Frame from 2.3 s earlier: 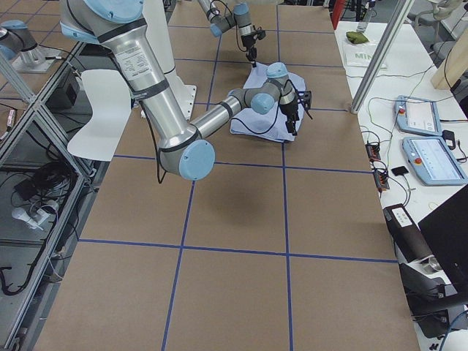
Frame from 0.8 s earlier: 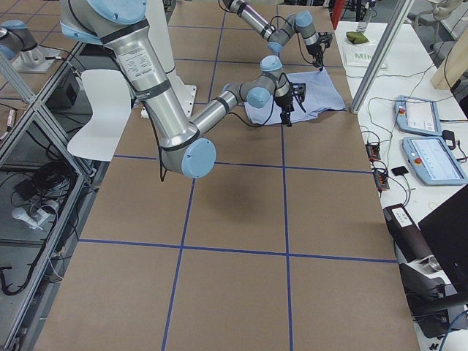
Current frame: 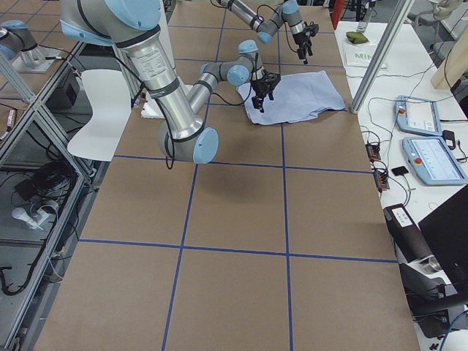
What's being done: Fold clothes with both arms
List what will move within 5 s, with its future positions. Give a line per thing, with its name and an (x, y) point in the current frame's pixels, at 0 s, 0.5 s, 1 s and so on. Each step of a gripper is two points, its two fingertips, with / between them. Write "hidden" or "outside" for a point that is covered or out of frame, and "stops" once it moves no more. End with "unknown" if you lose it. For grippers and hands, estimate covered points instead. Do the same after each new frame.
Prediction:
robot's left gripper: (311, 57)/(306, 65) (310, 58)/(305, 66) (310, 58)/(305, 66) (309, 58)/(305, 66) (309, 58)/(305, 66) (309, 58)/(304, 65) (305, 57)/(301, 64) (273, 61)/(271, 64) (250, 72)/(250, 74) (243, 82)/(244, 83) (243, 87)/(245, 89)
robot's right gripper: (272, 101)/(264, 113) (261, 102)/(251, 112) (257, 105)/(247, 114) (257, 108)/(247, 117) (256, 111)/(251, 116) (255, 111)/(252, 113) (254, 109)/(254, 110) stops

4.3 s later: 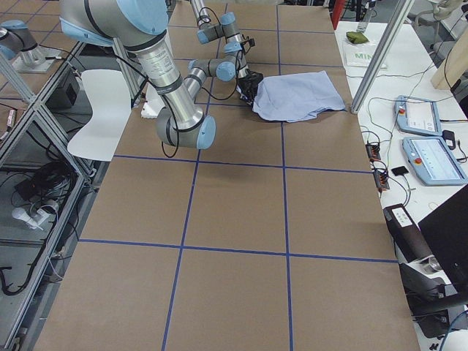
light blue shirt: (297, 97) (297, 97) (297, 97) (296, 98) (277, 101) (259, 104) (245, 105) (250, 105) (256, 106) (260, 106) (262, 107)
robot's left gripper: (244, 78)/(246, 79) (242, 86)/(244, 88) (242, 87)/(244, 88) (242, 84)/(242, 84) (238, 77)/(238, 77) (219, 57)/(219, 57) (217, 56)/(217, 56) (237, 62)/(237, 62) (267, 66)/(267, 66) (280, 75)/(280, 75) (285, 76)/(285, 79)
robot's right gripper: (254, 106)/(254, 106) (254, 106)/(254, 106) (254, 106)/(254, 106) (254, 107)/(253, 107) (238, 104)/(238, 105) (209, 88)/(209, 89) (216, 87)/(216, 87) (241, 91)/(240, 91) (261, 101)/(260, 101) (275, 108)/(275, 108) (281, 104)/(278, 110)

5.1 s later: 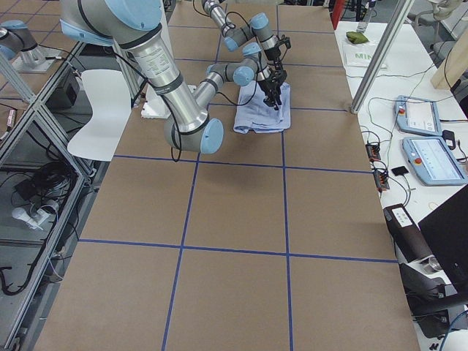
robot's left gripper: (286, 73)/(285, 77) (282, 47)/(277, 53) (285, 9)/(277, 17) outside outside outside outside stops
robot's right gripper: (284, 102)/(279, 109) (290, 107)/(286, 119) (286, 142)/(288, 157) (260, 199)/(268, 220) (231, 223)/(234, 248) (230, 220)/(233, 245) (230, 219)/(233, 243) stops

